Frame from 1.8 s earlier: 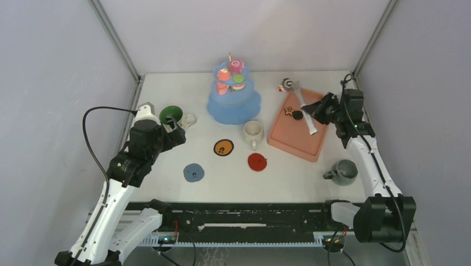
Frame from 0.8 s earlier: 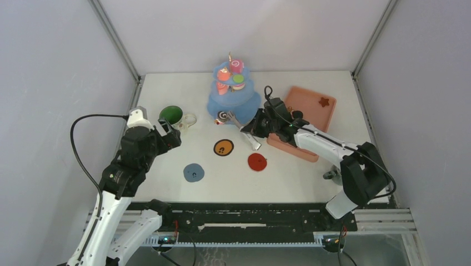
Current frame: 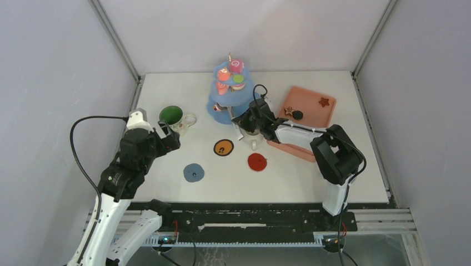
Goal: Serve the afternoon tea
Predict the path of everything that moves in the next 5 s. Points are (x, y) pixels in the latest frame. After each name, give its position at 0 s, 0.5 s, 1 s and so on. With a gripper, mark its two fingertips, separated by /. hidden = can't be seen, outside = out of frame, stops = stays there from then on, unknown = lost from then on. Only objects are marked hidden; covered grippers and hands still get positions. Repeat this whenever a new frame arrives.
metal tongs: (235, 123) (231, 116) (236, 122) (249, 125) (296, 120) (306, 125) (303, 129) (300, 129) (303, 127) (305, 125) (294, 119)
round black cookie: (297, 115) (297, 115) (297, 115) (297, 115) (297, 115) (297, 115) (298, 114) (299, 113) (301, 113) (302, 112) (290, 105)
robot's right gripper: (234, 122)/(234, 122) (230, 115)/(231, 116) (229, 115)/(233, 119) (243, 126)/(247, 129) (292, 118)/(295, 120) (307, 129)/(312, 132) (299, 133)/(307, 135) (296, 128)/(305, 130) (301, 126)/(308, 128) (305, 123)/(312, 125) (298, 122)/(306, 123)

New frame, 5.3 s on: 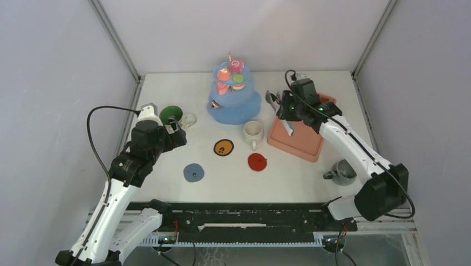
metal tongs: (280, 113) (256, 121) (247, 123) (240, 124) (232, 125) (232, 127) (232, 127) (232, 127) (232, 127) (233, 128) (229, 139)
round black cookie: (273, 97) (248, 109) (237, 115) (235, 116) (234, 116) (233, 116) (233, 116) hidden hidden hidden hidden
robot's right gripper: (279, 114)/(286, 114) (255, 120)/(262, 120) (242, 124)/(249, 123) (242, 124)/(251, 122) (246, 119)/(254, 118) (246, 127)/(254, 126) (237, 132)/(245, 130) (221, 135)/(229, 134) (227, 135)/(233, 133) (231, 136)/(231, 136) (232, 142)/(232, 142)

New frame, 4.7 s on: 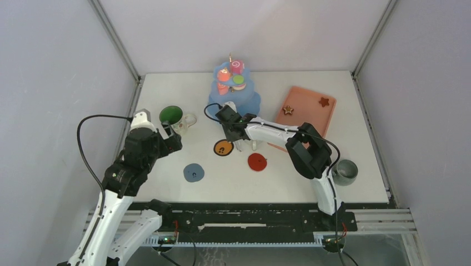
metal tongs: (233, 129) (226, 146) (219, 159) (215, 162) (215, 162) (215, 163) (221, 150) (284, 121) (296, 134) (293, 133) (291, 129)
robot's left gripper: (158, 143)/(179, 136) (158, 143)/(180, 136) (158, 143)/(180, 136) (159, 143)/(180, 136) (159, 143)/(180, 136) (159, 144)/(180, 137) (153, 143)/(175, 136) (154, 133)/(177, 126) stops
robot's right gripper: (232, 138)/(232, 138) (230, 149)/(230, 149) (224, 173)/(224, 173) (218, 175)/(230, 165) (214, 176)/(226, 167) (213, 171)/(220, 166) (220, 162)/(221, 161) (284, 122)/(285, 122) (294, 136)/(300, 137) (291, 135)/(300, 136) (289, 131)/(298, 133)

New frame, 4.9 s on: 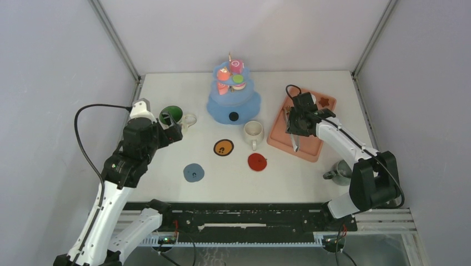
metal tongs: (291, 129) (292, 127) (294, 125) (297, 123) (295, 123) (295, 123) (296, 123) (298, 124) (300, 126) (301, 127) (293, 123)
iced star cookie: (288, 111) (289, 110) (290, 109) (289, 108) (288, 108) (288, 108) (288, 107) (288, 107) (291, 109) (293, 109) (282, 103)
robot's right gripper: (289, 131)/(298, 133) (288, 127)/(297, 128) (293, 126)/(299, 127) (296, 124)/(303, 125) (293, 125)/(302, 126) (293, 123)/(303, 123) (295, 125)/(304, 124) (296, 125)/(304, 124) (300, 123)/(307, 123) (302, 129)/(309, 129) (290, 122)/(297, 122)

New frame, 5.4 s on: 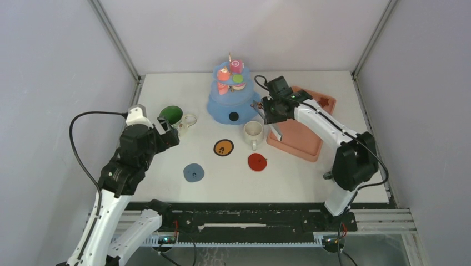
metal tongs: (268, 121) (262, 123) (261, 121) (265, 119) (261, 128) (236, 153) (218, 170) (216, 169) (203, 166) (171, 158) (159, 161)
iced star cookie: (256, 105) (250, 109) stops
robot's left gripper: (154, 137)/(176, 130) (152, 140)/(174, 132) (151, 140)/(174, 132) (151, 140)/(173, 132) (153, 139)/(175, 131) (151, 139)/(173, 131) (150, 141)/(172, 131) (150, 141)/(172, 132) (144, 145)/(166, 134) (130, 140)/(149, 124) (124, 143)/(143, 126)
robot's right gripper: (267, 122)/(274, 121) (259, 124)/(265, 123) (256, 123)/(264, 121) (260, 117)/(268, 116) (269, 127)/(273, 126) (231, 159)/(234, 156) (219, 174)/(223, 170) (217, 175)/(222, 171) (205, 169)/(209, 166) (165, 159)/(169, 156) (152, 153)/(157, 152)

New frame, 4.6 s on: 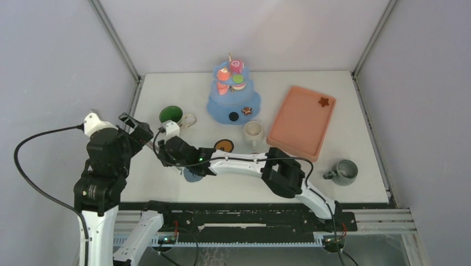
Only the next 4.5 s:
metal tongs: (163, 157) (158, 162) (155, 166) (155, 169) stops
cream speckled mug: (253, 133) (253, 133) (253, 133) hidden (253, 133) (253, 133) (251, 133) (236, 131) (227, 137) (224, 143)
robot's left gripper: (127, 140)/(146, 123) (124, 143)/(143, 126) (125, 144)/(143, 127) (131, 140)/(150, 124) (150, 149)/(171, 137) (157, 150)/(177, 138) (156, 150)/(177, 138) (152, 150)/(172, 137) stops
robot's right gripper: (159, 156)/(163, 154) (152, 154)/(159, 152) (149, 159)/(161, 155) (185, 154)/(197, 149) (242, 130)/(256, 130) (249, 142)/(262, 144) (256, 145)/(258, 145) (240, 146)/(242, 145) (230, 151)/(232, 150) (231, 155)/(233, 154)

